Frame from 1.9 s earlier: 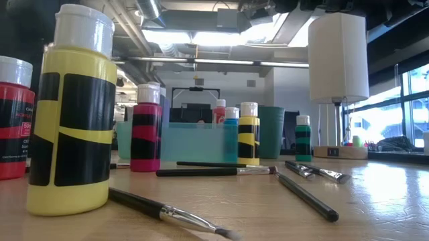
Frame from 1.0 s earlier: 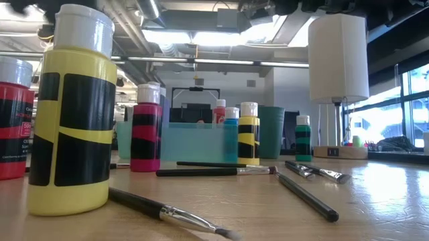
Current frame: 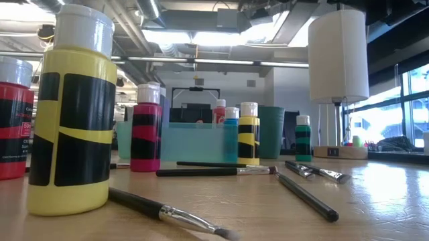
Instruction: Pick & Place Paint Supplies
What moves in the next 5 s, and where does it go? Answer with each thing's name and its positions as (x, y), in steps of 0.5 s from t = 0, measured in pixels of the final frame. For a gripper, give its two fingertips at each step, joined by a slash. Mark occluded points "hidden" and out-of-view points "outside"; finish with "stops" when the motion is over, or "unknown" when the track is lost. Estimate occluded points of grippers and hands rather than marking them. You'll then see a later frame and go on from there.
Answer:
thin black paintbrush: hidden hidden hidden (264, 3) (265, 3) (266, 5) (268, 6) (269, 7) (275, 11) (283, 16) (292, 20)

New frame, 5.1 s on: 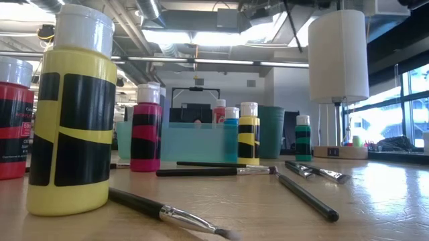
thin black paintbrush: (292, 23) (259, 38) (259, 62) (273, 64) (264, 80) (265, 88) hidden hidden hidden hidden hidden
robot's left gripper: (168, 0)/outside outside (128, 12)/(130, 8) (147, 6)/(148, 2) (150, 8)/(151, 5) (151, 3)/outside (151, 1)/outside (151, 3)/(151, 1) (148, 21)/(148, 19) (148, 24)/(147, 21) (147, 26)/(147, 25)
robot's right gripper: outside (248, 12)/(248, 13) (247, 44)/(248, 45) (262, 46)/(262, 46) (253, 66)/(254, 67) (254, 74)/(255, 75) (255, 83)/(256, 84) (243, 55)/(244, 62) outside (304, 88)/(300, 96) (310, 104)/(314, 110)

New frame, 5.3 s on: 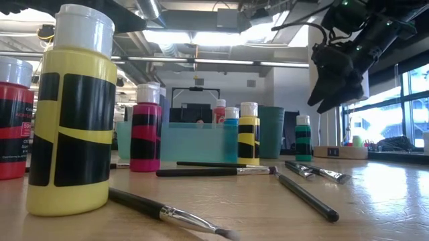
robot's right gripper: (308, 106)/(317, 114) (298, 114)/(308, 117) (294, 122)/(303, 123) (295, 124)/(305, 125) (295, 128)/(304, 128) (294, 127)/(303, 127) (298, 129)/(303, 128) (297, 128)/(301, 127) (297, 128)/(301, 128) (296, 127)/(299, 128) (292, 121)/(295, 122)

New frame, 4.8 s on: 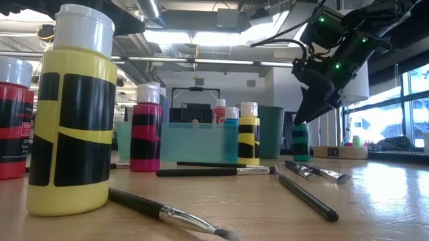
green paint bottle: (300, 138) (296, 131) (295, 131) (296, 129) (294, 113) (288, 79) (267, 75) (243, 79) (236, 97) hidden hidden
robot's left gripper: (146, 30)/(145, 29) (146, 30)/(145, 29) (146, 30)/(145, 29) (146, 31)/(145, 29) (146, 31)/(145, 28) (146, 32)/(145, 27) (146, 33)/(145, 27) (145, 27)/(144, 22) (138, 14)/(136, 6) (137, 16)/(135, 9) (134, 0)/outside
robot's right gripper: (294, 125)/(298, 126) (290, 117)/(293, 119) (290, 116)/(293, 118) (290, 114)/(293, 116) (289, 97)/(291, 100) (286, 63)/(288, 67) (265, 35)/(266, 40) (241, 57)/(243, 61) (232, 85)/(235, 88) (234, 95)/(236, 98) (232, 117)/(235, 119)

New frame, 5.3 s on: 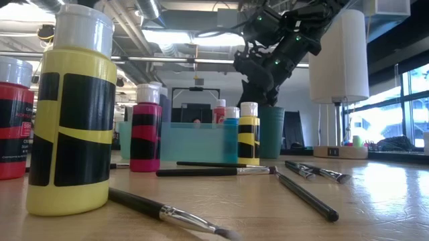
robot's left gripper: outside outside outside outside (122, 1)/outside outside outside outside (122, 7)/(120, 3) stops
robot's right gripper: (234, 119)/(236, 120) (234, 119)/(237, 121) (233, 118)/(237, 121) (232, 100)/(236, 105) (256, 52)/(257, 61) (344, 24)/(342, 41) (338, 17)/(335, 27) outside outside/(367, 2) outside/(359, 9) outside/(356, 19)

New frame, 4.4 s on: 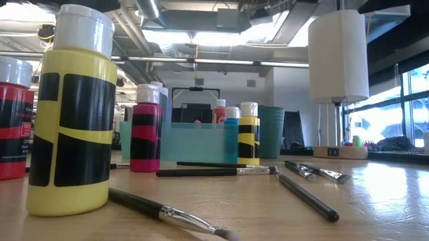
black paintbrush with silver ferrule: (322, 172) (322, 172) (322, 172) (322, 172) (322, 172) (322, 172) (322, 172) (322, 172) (323, 172) (326, 172) (333, 172)
robot's right gripper: outside/(360, 10) outside/(355, 14) (345, 15)/(353, 33) (343, 56)/(355, 68) (348, 82)/(367, 96) (337, 104)/(359, 112) (328, 132)/(359, 140) (315, 156)/(351, 166) (328, 177)/(365, 181) (347, 184)/(386, 183) (358, 186)/(390, 184)

